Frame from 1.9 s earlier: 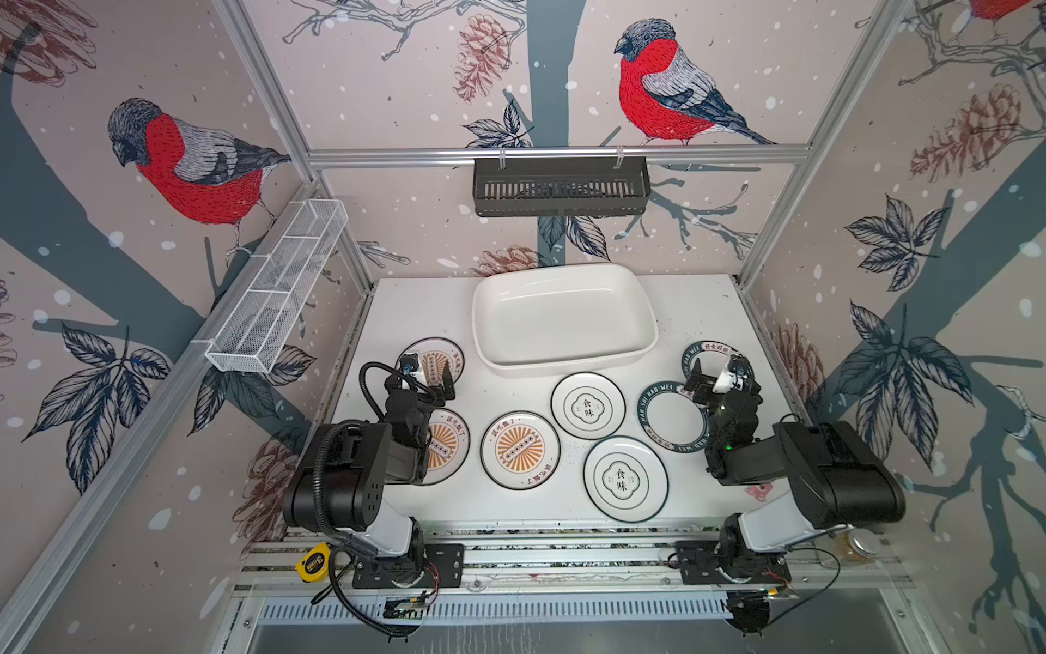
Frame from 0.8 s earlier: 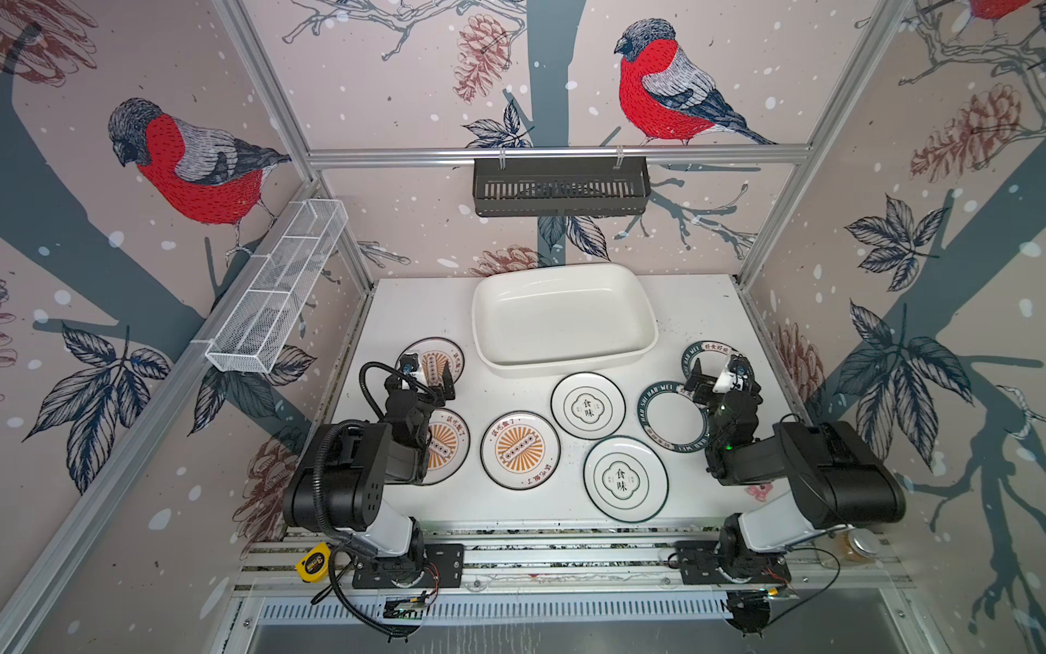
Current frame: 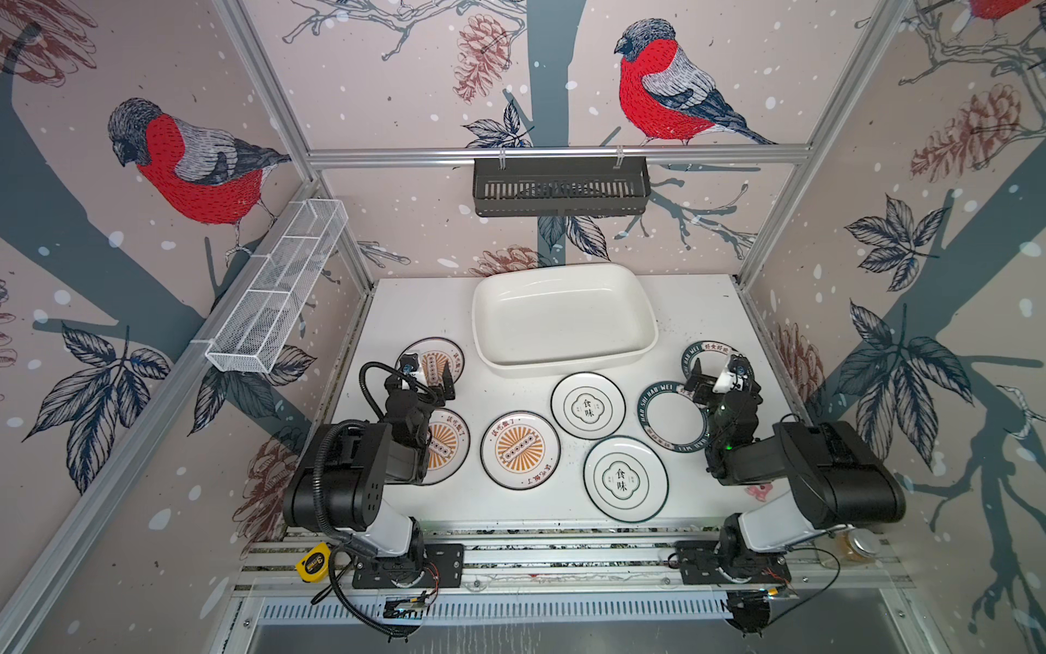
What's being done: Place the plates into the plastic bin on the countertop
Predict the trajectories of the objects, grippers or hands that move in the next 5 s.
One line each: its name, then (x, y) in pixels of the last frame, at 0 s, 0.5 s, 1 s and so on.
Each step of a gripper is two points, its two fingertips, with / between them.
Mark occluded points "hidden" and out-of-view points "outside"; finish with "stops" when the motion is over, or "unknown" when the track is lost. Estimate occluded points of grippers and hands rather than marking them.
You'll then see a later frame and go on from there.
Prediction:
robot's left gripper: (405, 366)/(446, 364) (405, 366)/(446, 364) (403, 337)/(444, 336) (419, 312)/(459, 319) (444, 288)/(480, 300) (461, 287)/(494, 300) (467, 284)/(499, 296) stops
robot's right gripper: (700, 359)/(740, 369) (700, 359)/(741, 369) (711, 320)/(750, 336) (732, 345)/(757, 371) (739, 372)/(756, 397) (737, 389)/(748, 411) (738, 386)/(744, 403) (740, 385)/(744, 398) (740, 386)/(743, 396) (742, 392)/(742, 394) (744, 395)/(744, 396)

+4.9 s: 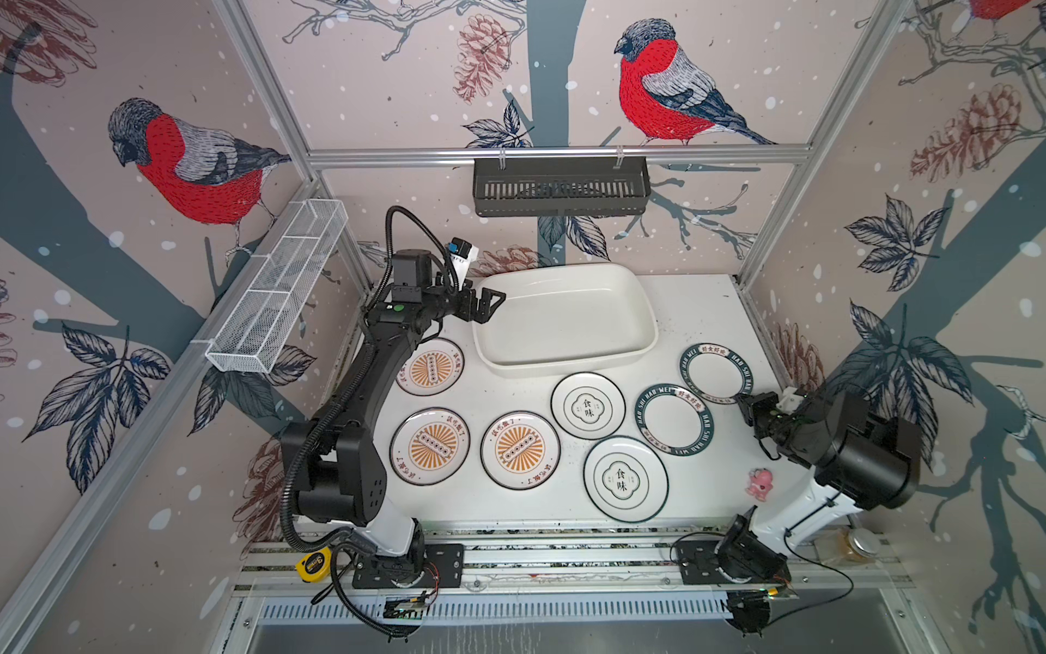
green-rimmed plate: (716, 374) (727, 365) (731, 348) (726, 321) (672, 296) (615, 298) (561, 306) (525, 314) (519, 321) stops
robot's left gripper: (473, 283)/(504, 296) (471, 274)/(503, 286) (468, 276)/(501, 285) (467, 275)/(500, 284) (459, 269)/(494, 276) (454, 279)/(491, 287) (462, 282)/(496, 291) stops
robot's right gripper: (743, 395)/(743, 396) (752, 387)/(752, 387) (758, 370)/(758, 371) (758, 344)/(759, 345) (707, 308)/(707, 309) (629, 307)/(630, 307) (581, 303)/(581, 304) (555, 313)/(555, 313) (548, 319)/(549, 319) stops

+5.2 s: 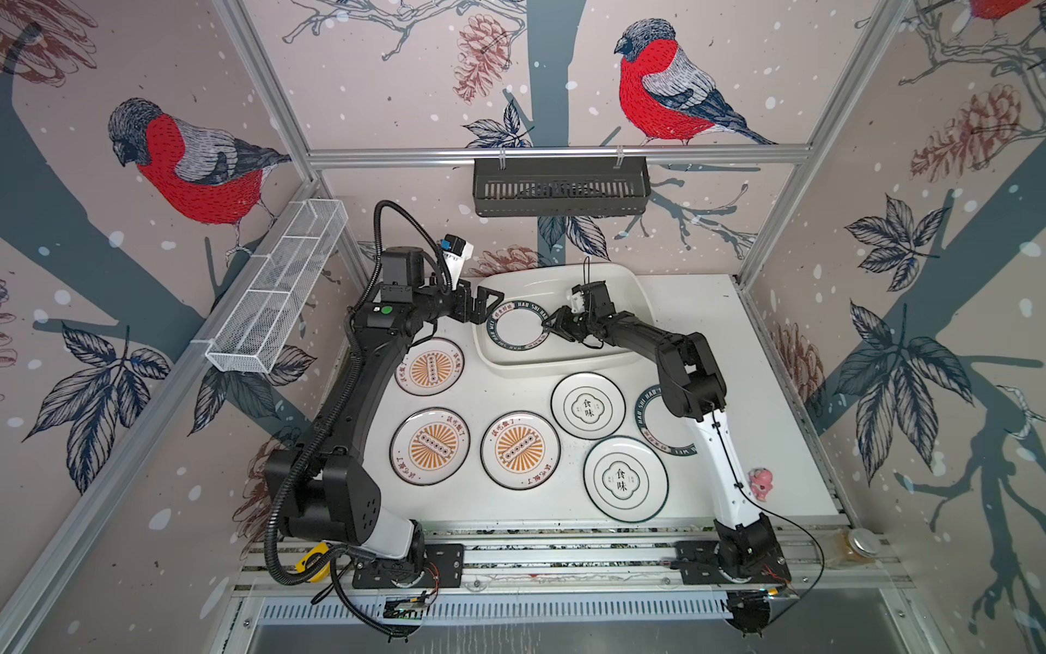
robot's left gripper: (470, 284)/(502, 296) (470, 282)/(502, 294) (470, 284)/(501, 297) (495, 295)/(522, 313) (504, 299)/(529, 318) (507, 301)/(531, 320) stops
robot's right gripper: (546, 320)/(553, 326) (562, 299)/(571, 305) (590, 320)/(601, 325) (678, 382)/(690, 395) (691, 431)/(704, 447) (687, 444)/(699, 460) (687, 440)/(695, 454) (686, 435)/(691, 446) (687, 433)/(691, 442) stops

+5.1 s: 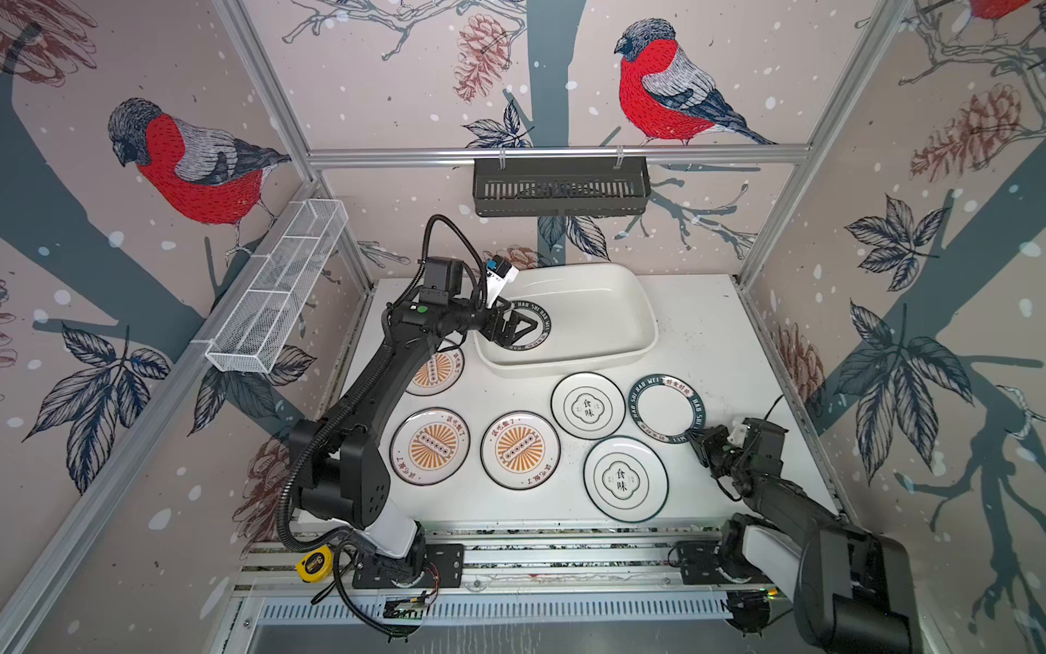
green-rimmed plate: (667, 409) (670, 410) (670, 410) (683, 401) (695, 389) (689, 364) (654, 338) (606, 330) (558, 321) (528, 316) (523, 319)
robot's left gripper: (511, 305)/(536, 325) (513, 305)/(537, 325) (515, 306)/(539, 326) (515, 306)/(539, 325) (512, 306)/(538, 325) (498, 300)/(528, 317) (476, 286)/(510, 300) (468, 289)/(502, 304) stops
robot's right gripper: (690, 431)/(691, 436) (695, 432)/(696, 435) (696, 430)/(696, 433) (703, 428)/(704, 429) (719, 416)/(719, 417) (730, 389)/(730, 390) (675, 346)/(676, 347) (616, 322)/(617, 322) (571, 310)/(572, 310) (555, 313)/(556, 313) (551, 315)/(552, 315)

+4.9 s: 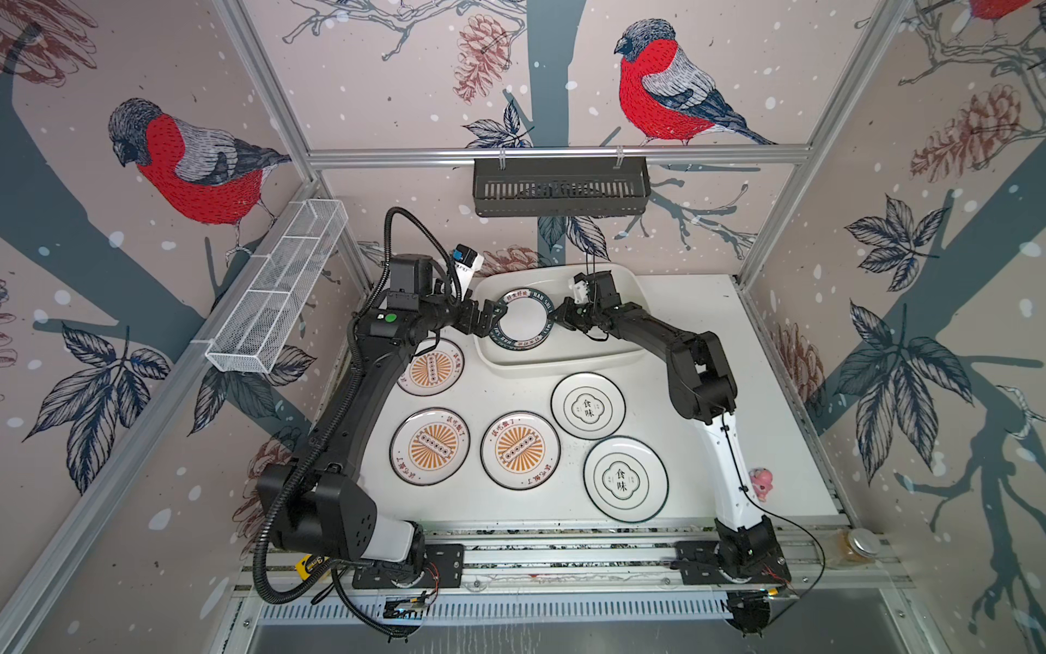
robot's left gripper: (472, 293)/(505, 309) (472, 293)/(505, 309) (472, 292)/(505, 309) (472, 292)/(505, 309) (473, 291)/(505, 309) (474, 292)/(506, 309) (474, 289)/(506, 306) (475, 292)/(507, 310) (490, 301)/(521, 321) (496, 305)/(526, 326) (499, 306)/(528, 327)
robot's right gripper: (551, 314)/(552, 314) (549, 315)/(550, 315) (548, 316)/(551, 319) (549, 316)/(554, 319) (550, 316)/(556, 319) (548, 314)/(554, 317) (553, 311)/(560, 314) (590, 340)/(603, 343) (603, 427)/(617, 428) (615, 462)/(629, 464) (622, 463)/(636, 466)

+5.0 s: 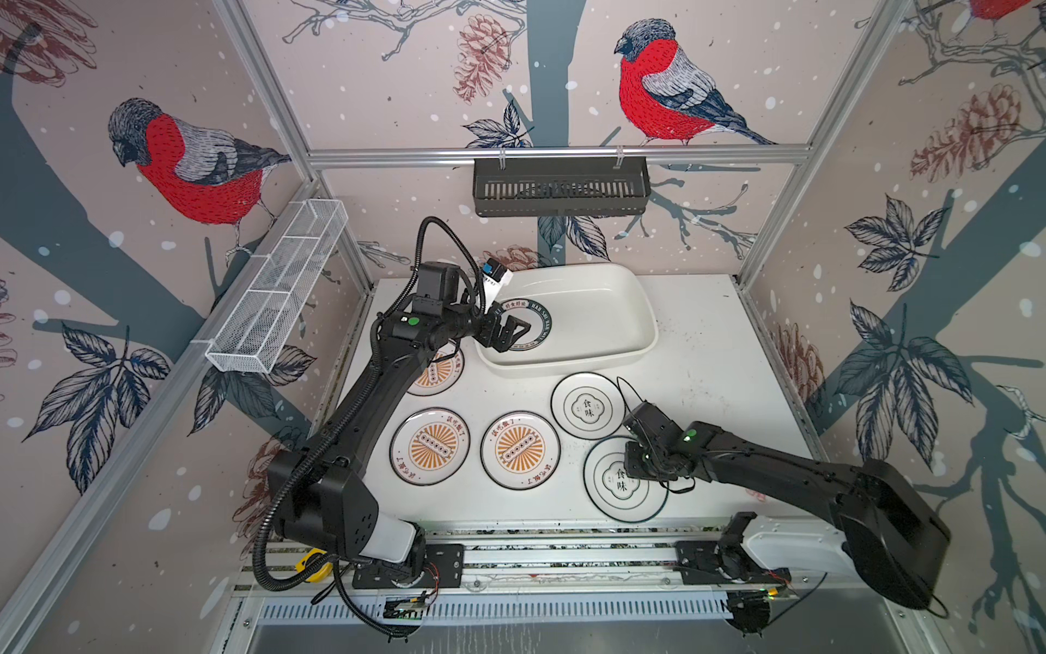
white plate with black characters: (626, 479) (633, 476) (634, 477) (634, 477) (634, 477) (638, 474) (654, 460) (677, 438) stops
robot's right gripper: (623, 463)/(637, 466) (634, 452)/(648, 456) (634, 449)/(648, 453) (602, 455)/(616, 455) (577, 511)/(591, 507) (583, 514)/(597, 511) (602, 490)/(616, 490) (628, 453)/(643, 456) (647, 422)/(664, 430) (700, 417)/(717, 439) (702, 445)/(717, 468)

